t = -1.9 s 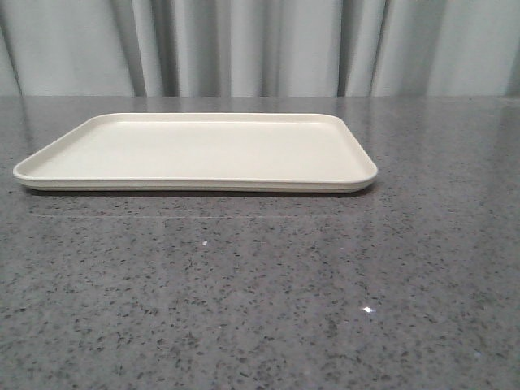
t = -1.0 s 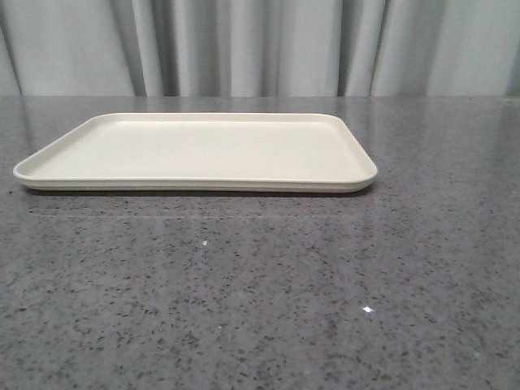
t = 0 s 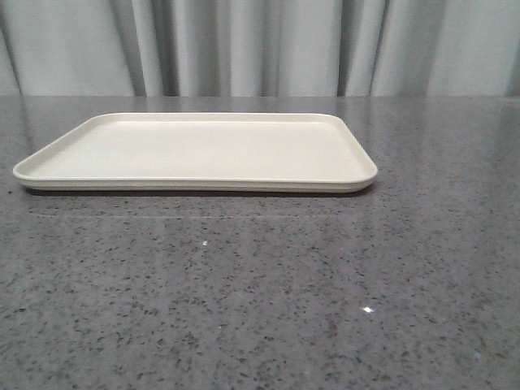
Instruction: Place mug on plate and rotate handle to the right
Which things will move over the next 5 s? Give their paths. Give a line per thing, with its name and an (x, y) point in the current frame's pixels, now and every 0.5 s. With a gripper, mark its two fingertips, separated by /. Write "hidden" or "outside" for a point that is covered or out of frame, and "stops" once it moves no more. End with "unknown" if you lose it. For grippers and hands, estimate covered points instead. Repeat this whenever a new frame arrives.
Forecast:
white smiley mug with black handle: hidden hidden hidden (185, 47) (195, 89) (202, 112) (202, 113) (201, 116) stops
left gripper: outside outside outside outside (158, 67)/(172, 67) (167, 91)/(180, 92) (166, 87)/(182, 87) (166, 67)/(191, 65) (168, 33)/(201, 28) outside outside

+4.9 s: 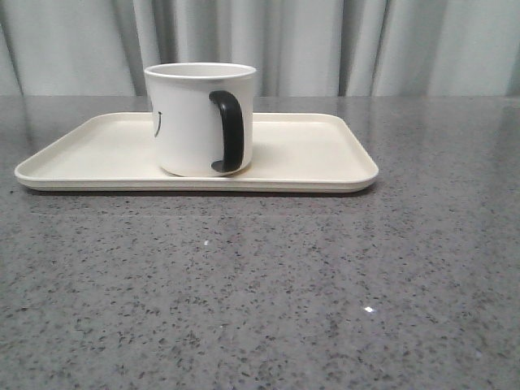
white smiley mug with black handle: (201, 119) (201, 119) (201, 119) (201, 119) (201, 119) (201, 119) (201, 119) (201, 119) (203, 118) (206, 118) (210, 104)
right gripper: outside outside outside outside outside outside (234, 1)/(256, 3) (229, 49)/(252, 51) (223, 78)/(246, 82) (214, 90)/(238, 95) (223, 72)/(239, 75)

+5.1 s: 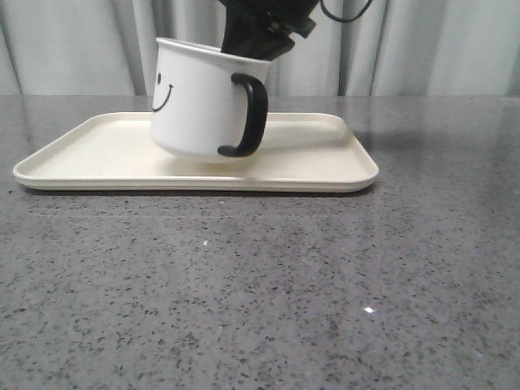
white smiley mug with black handle: (210, 102) (259, 7) (224, 18) (219, 46) (218, 66) (220, 82) (223, 94) (225, 105) (225, 111) stops
right gripper: (225, 68)/(239, 71) outside outside (193, 23)/(199, 22) (193, 34)/(199, 32) (193, 52)/(199, 50) (196, 65)/(201, 62) (199, 78)/(204, 74) (199, 85)/(204, 81) stops

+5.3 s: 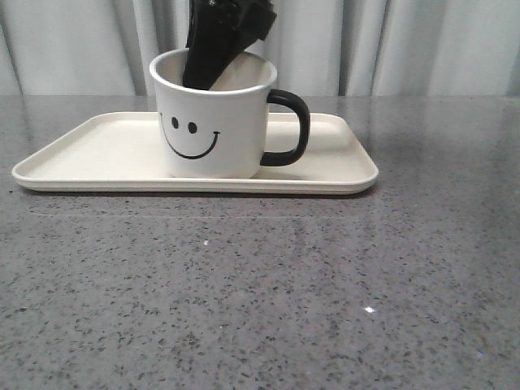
white smiley mug with black handle: (221, 115) (223, 115) (219, 116) (201, 121) stops
right gripper: (194, 89)/(199, 85) (192, 84)/(195, 82) (190, 77)/(189, 72) (184, 58)/(173, 39) outside outside outside outside outside outside outside

